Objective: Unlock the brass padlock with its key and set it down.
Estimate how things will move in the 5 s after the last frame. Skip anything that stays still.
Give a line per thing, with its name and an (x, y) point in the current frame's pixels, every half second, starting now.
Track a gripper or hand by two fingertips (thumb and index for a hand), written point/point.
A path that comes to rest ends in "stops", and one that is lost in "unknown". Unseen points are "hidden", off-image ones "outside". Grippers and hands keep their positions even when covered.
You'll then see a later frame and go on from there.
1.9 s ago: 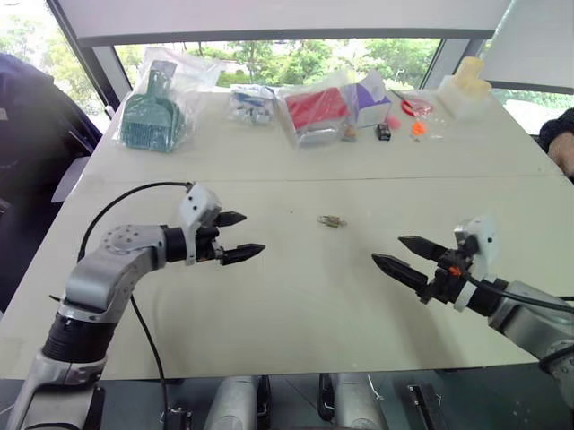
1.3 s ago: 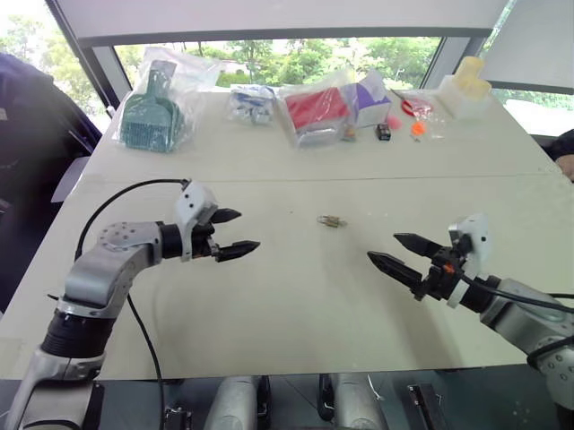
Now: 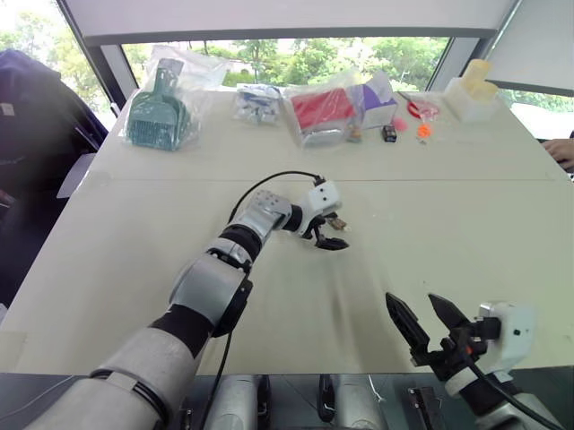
brass padlock: (335, 222) (328, 244) (325, 248) (318, 249) (321, 250) (322, 250) (315, 250) (325, 205) (335, 166) (336, 169) (336, 164)
small silver key: (345, 228) (328, 254) (325, 258) (324, 259) (328, 260) (329, 260) (319, 259) (333, 213) (345, 171) stops
left gripper: (339, 215)/(349, 245) (337, 233)/(339, 263) (340, 207)/(348, 239) (323, 204)/(324, 234) (320, 223)/(313, 256) (336, 234)/(326, 268) (322, 244)/(317, 259) (330, 197)/(331, 215) (338, 155)/(343, 176) (339, 158)/(345, 179) (340, 152)/(346, 175)
right gripper: (387, 292)/(428, 294) (389, 270)/(434, 272) (386, 266)/(429, 269) (387, 264)/(431, 269) (387, 254)/(430, 257) (387, 252)/(430, 256) (392, 254)/(435, 260) (367, 216)/(390, 220) (345, 184)/(351, 185) (346, 177)/(349, 176) (346, 168)/(349, 166)
human hand: (560, 166)/(543, 145) (559, 165)/(543, 145) (557, 162)/(541, 142) (540, 155)/(526, 137) (544, 156)/(529, 138) (544, 157)/(530, 138) (535, 157)/(521, 139) (540, 158)/(526, 139) stops

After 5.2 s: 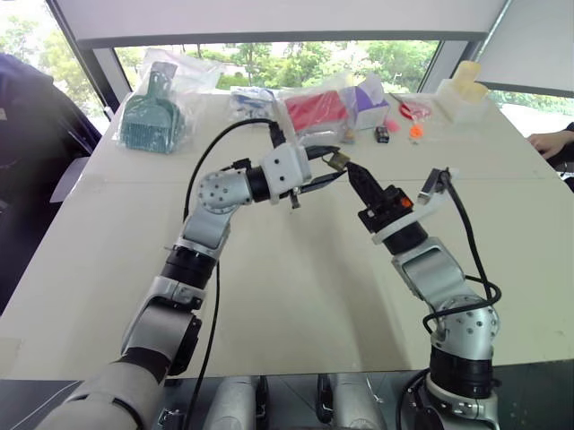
brass padlock: (336, 160) (335, 159) (337, 160) (335, 147) (336, 147) (338, 149) (337, 151) (339, 153) stops
small silver key: (348, 167) (347, 166) (351, 168) (349, 155) (350, 154) (352, 155) (351, 157) stops
left gripper: (340, 148)/(346, 171) (338, 147)/(344, 170) (342, 149)/(347, 172) (338, 135)/(346, 158) (339, 134)/(346, 158) (341, 135)/(346, 161) (340, 138)/(345, 164) (343, 140)/(347, 166) stops
right gripper: (346, 165)/(349, 162) (346, 162)/(351, 158) (354, 164)/(358, 158) (355, 171)/(361, 153) (351, 164)/(356, 149) (346, 159)/(350, 153) (344, 159)/(348, 156) (345, 162)/(348, 159) (350, 162)/(352, 159) (350, 158)/(353, 153) (350, 159)/(356, 155)

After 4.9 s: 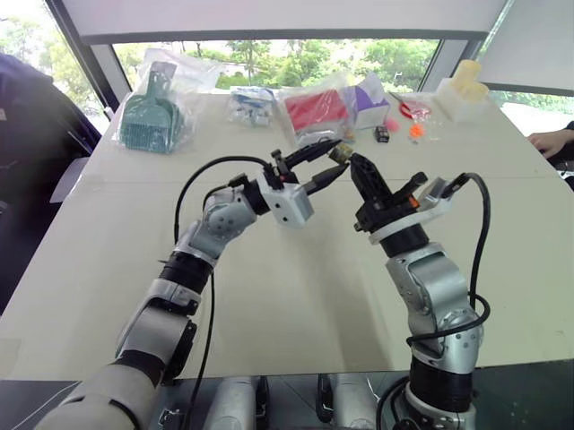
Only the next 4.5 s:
brass padlock: (339, 153) (347, 158) (354, 164) (349, 166) (343, 173) (346, 176) (341, 181) (337, 182) (334, 225) (341, 262)
small silver key: (352, 159) (361, 164) (370, 171) hidden hidden hidden hidden hidden hidden (354, 271)
left gripper: (342, 140)/(349, 164) (351, 144)/(354, 171) (359, 150)/(360, 180) (356, 152)/(359, 179) (343, 146)/(352, 202) (306, 126)/(326, 172) (316, 125)/(333, 173) (324, 122)/(335, 175) (285, 136)/(305, 175) (281, 222)/(294, 255)
right gripper: (350, 158)/(354, 153) (350, 162)/(365, 162) (352, 166)/(371, 168) (349, 161)/(355, 161) (346, 173)/(351, 172) (349, 176)/(353, 176) (341, 180)/(346, 180) (336, 182)/(342, 182) (335, 228)/(339, 226) (344, 258)/(348, 255)

